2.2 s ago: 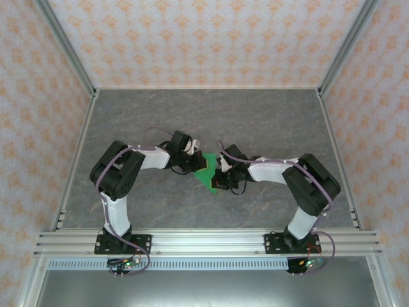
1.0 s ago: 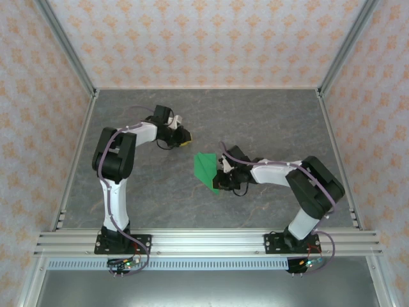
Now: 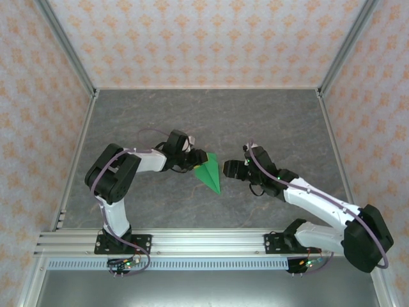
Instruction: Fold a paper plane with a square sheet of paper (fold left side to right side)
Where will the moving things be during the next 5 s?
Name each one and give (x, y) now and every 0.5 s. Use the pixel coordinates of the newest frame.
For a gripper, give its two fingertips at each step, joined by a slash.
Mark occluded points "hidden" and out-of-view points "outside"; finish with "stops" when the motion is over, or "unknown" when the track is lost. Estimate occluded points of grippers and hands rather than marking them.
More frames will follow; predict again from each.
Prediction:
green paper sheet: (208, 169) (209, 164) (209, 145) (211, 141) (212, 142) (219, 146) (221, 156) (222, 163) stops
robot's left gripper: (202, 163)/(208, 160) (209, 155)/(209, 155) (207, 127)/(207, 126) (209, 125)/(210, 125) (196, 134)/(205, 131) (143, 138)/(159, 135) (146, 146)/(162, 145) (148, 147)/(164, 147) (169, 158)/(185, 156) (199, 166)/(211, 162) (214, 161)/(218, 159)
robot's right gripper: (227, 166)/(242, 167) (230, 164)/(246, 170) (220, 157)/(228, 164) (214, 150)/(216, 154) (215, 154)/(216, 154) (231, 155)/(232, 154) (230, 161)/(231, 160) (221, 179)/(229, 170) (225, 166)/(248, 160) (246, 163)/(265, 170) (241, 162)/(258, 169)

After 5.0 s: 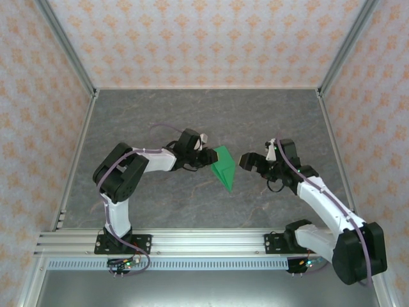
green paper sheet: (223, 166) (218, 168) (217, 170) (217, 172) (217, 172) (218, 171) (219, 170) (219, 170) (220, 170) (222, 171) (224, 172)
robot's left gripper: (214, 161)/(218, 159) (212, 163)/(212, 163) (212, 163)/(212, 163) (212, 165)/(212, 165) (209, 164)/(211, 164) (190, 158)/(201, 161) (207, 182)/(219, 192) (215, 179)/(227, 189) (216, 180)/(223, 186) (217, 182)/(220, 184) (219, 183)/(220, 183)
robot's right gripper: (241, 162)/(258, 169) (230, 162)/(240, 168) (221, 158)/(227, 160) (223, 164)/(225, 165) (224, 167)/(225, 167) (227, 167)/(227, 167) (228, 165)/(228, 165) (228, 166)/(229, 166) (228, 167)/(229, 167) (228, 166)/(229, 167) (237, 151)/(243, 156)

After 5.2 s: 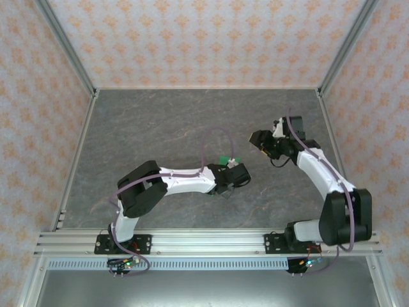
green paper sheet: (225, 173) (222, 169) (221, 166) stops
robot's left gripper: (222, 183)/(222, 183) (219, 181)/(220, 181) (222, 176)/(222, 176) (224, 172)/(225, 172) (224, 174)/(224, 174) (224, 174)/(224, 174) (223, 175)/(226, 174) (211, 166)/(218, 163) (213, 162)/(219, 159) (217, 159)/(220, 158) (218, 158)/(218, 158)
robot's right gripper: (250, 141)/(259, 148) (254, 157)/(264, 165) (234, 163)/(242, 170) (226, 162)/(232, 168) (224, 159)/(230, 165) stops

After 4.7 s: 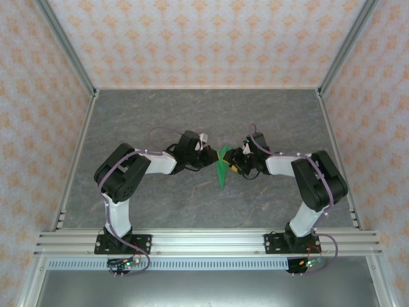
robot's right gripper: (224, 160)/(230, 166) (227, 154)/(235, 162) (219, 138)/(231, 151) (216, 140)/(229, 153) (215, 141)/(229, 153) (215, 142)/(229, 153) (215, 142)/(229, 153) (221, 141)/(231, 147) (222, 155)/(223, 155) (223, 159)/(224, 159) (223, 160)/(224, 160)

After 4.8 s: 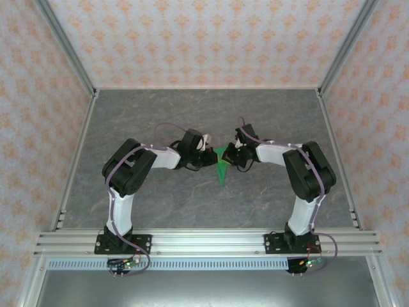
robot's left gripper: (217, 160)/(218, 160) (216, 160)/(218, 160) (214, 161)/(218, 160) (227, 175)/(229, 174) (225, 177)/(228, 176) (224, 178)/(226, 177) (222, 179)/(223, 179) stops

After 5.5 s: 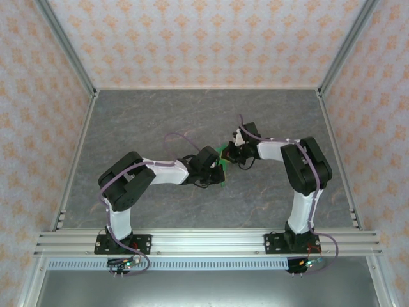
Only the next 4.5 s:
robot's right gripper: (222, 157)/(222, 157) (224, 147)/(224, 148) (228, 137)/(229, 137) (229, 140)/(229, 140) (220, 160)/(220, 160) stops

